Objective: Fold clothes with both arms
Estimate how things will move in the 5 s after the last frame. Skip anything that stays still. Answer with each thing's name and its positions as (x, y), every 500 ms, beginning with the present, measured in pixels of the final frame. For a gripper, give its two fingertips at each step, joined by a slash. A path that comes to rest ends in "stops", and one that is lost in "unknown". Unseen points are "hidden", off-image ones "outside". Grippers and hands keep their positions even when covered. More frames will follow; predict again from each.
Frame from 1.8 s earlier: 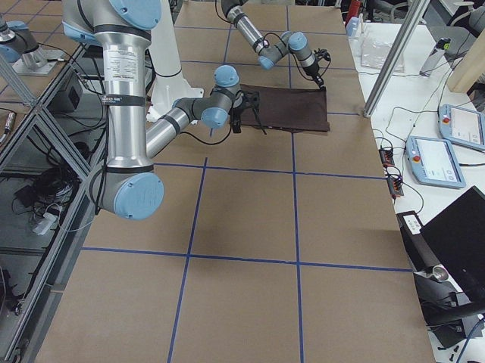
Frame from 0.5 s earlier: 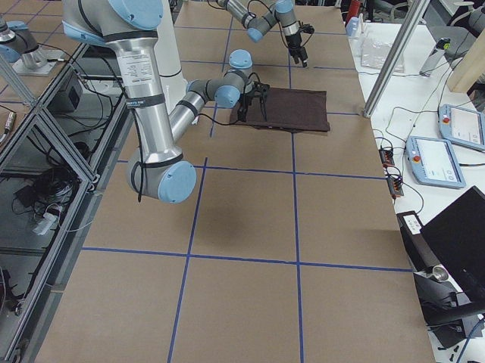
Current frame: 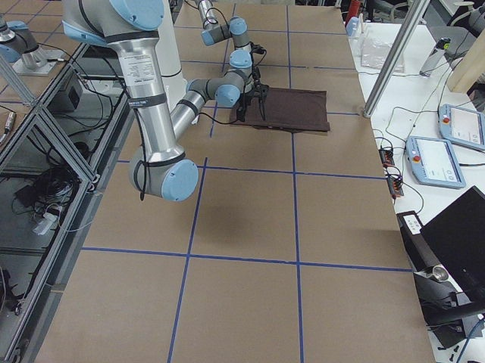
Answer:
robot's left gripper: (247, 82)/(257, 86) (240, 83)/(249, 88) (237, 83)/(246, 88) (233, 85)/(242, 89) (233, 85)/(241, 89) (235, 86)/(242, 89) (238, 87)/(241, 88) (239, 86)/(239, 86) stops
robot's right gripper: (248, 106)/(243, 121) (248, 105)/(243, 120) (248, 105)/(243, 120) (249, 105)/(243, 120) (249, 105)/(244, 120) (249, 105)/(244, 121) (249, 106)/(244, 121) (249, 108)/(243, 122) (246, 110)/(237, 122) (246, 111)/(234, 122) (244, 115)/(233, 125)

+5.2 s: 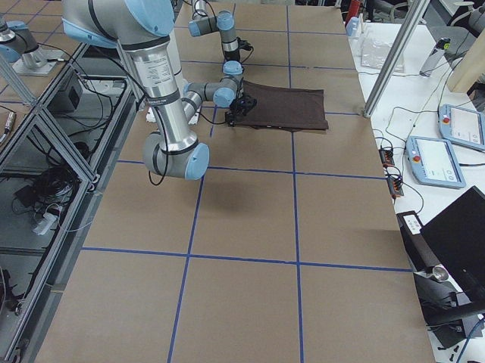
dark brown cloth: (279, 107) (279, 107) (278, 107) (278, 107) (278, 107) (278, 107) (278, 106) (278, 106) (272, 105) (264, 103) (260, 102)
robot's left gripper: (238, 82)/(238, 82) (238, 81)/(238, 81) (237, 81)/(238, 81) (238, 81)/(238, 81) (237, 81)/(238, 81) (238, 81)/(238, 81) (237, 81)/(238, 81) (237, 81)/(238, 81) (235, 78)/(235, 79) (219, 79)/(219, 79) (220, 75)/(220, 75)
robot's right gripper: (244, 116)/(233, 126) (243, 117)/(232, 126) (242, 117)/(231, 127) (241, 118)/(231, 127) (241, 117)/(232, 125) (240, 117)/(233, 124) (240, 117)/(236, 120) (240, 115)/(239, 115) (237, 112)/(237, 113) (229, 108)/(228, 108) (231, 105)/(230, 105)

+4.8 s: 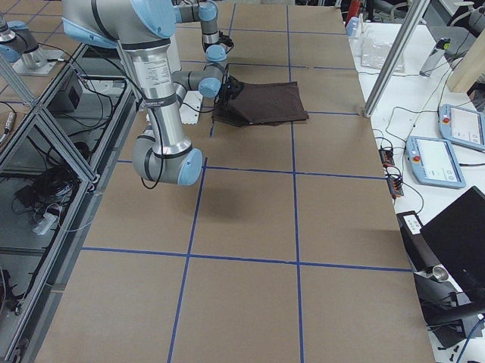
dark brown cloth: (260, 102) (261, 101) (269, 101) (278, 100) (286, 104) stops
robot's left gripper: (216, 77)/(216, 77) (234, 70)/(234, 70) (263, 69)/(263, 69) (291, 77)/(291, 78) (302, 68)/(308, 71) (298, 54)/(304, 59) (294, 40)/(299, 46) (293, 38)/(297, 44) stops
robot's right gripper: (227, 106)/(226, 106) (244, 101)/(244, 101) (274, 98)/(273, 98) (303, 102)/(303, 103) (314, 102)/(307, 111) (316, 95)/(306, 108) (290, 85)/(284, 97) (271, 91)/(271, 101) (266, 96)/(272, 104) (262, 99)/(269, 106) (260, 103)/(266, 108)

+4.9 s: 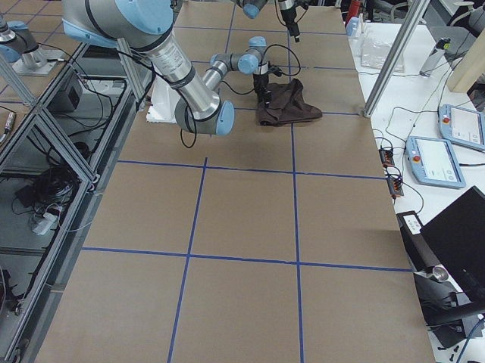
dark brown cloth: (286, 104) (287, 105) (289, 105) (295, 106) stops
robot's right gripper: (260, 102)/(267, 107) (262, 107)/(264, 109) (267, 107)/(267, 107) (282, 106)/(282, 106) (288, 107)/(288, 108) (287, 107)/(292, 111) (283, 111)/(292, 118) (283, 115)/(286, 118) (285, 117)/(287, 119) stops

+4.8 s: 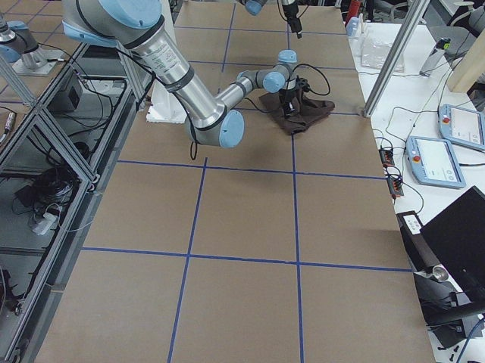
robot's right gripper: (286, 118)/(286, 118) (294, 115)/(294, 115) (305, 110)/(306, 111) (294, 111)/(297, 119) (283, 108)/(288, 120) (280, 112)/(283, 120) (284, 114)/(286, 119) (286, 115)/(288, 120) (285, 117)/(286, 117) (290, 113)/(290, 113) (311, 108)/(311, 108)

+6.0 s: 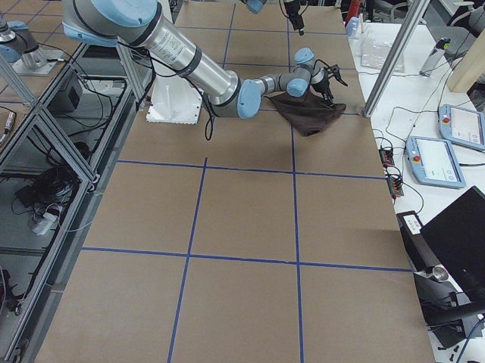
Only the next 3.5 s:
robot's left gripper: (296, 31)/(301, 36) (298, 34)/(304, 38) (298, 31)/(301, 35) (299, 0)/(296, 9) outside outside outside outside
robot's right gripper: (331, 98)/(333, 108) (336, 103)/(339, 116) (345, 134)/(352, 151) (329, 185)/(341, 208) (291, 222)/(300, 248) (270, 228)/(272, 254) (267, 225)/(267, 252) (266, 232)/(266, 258)

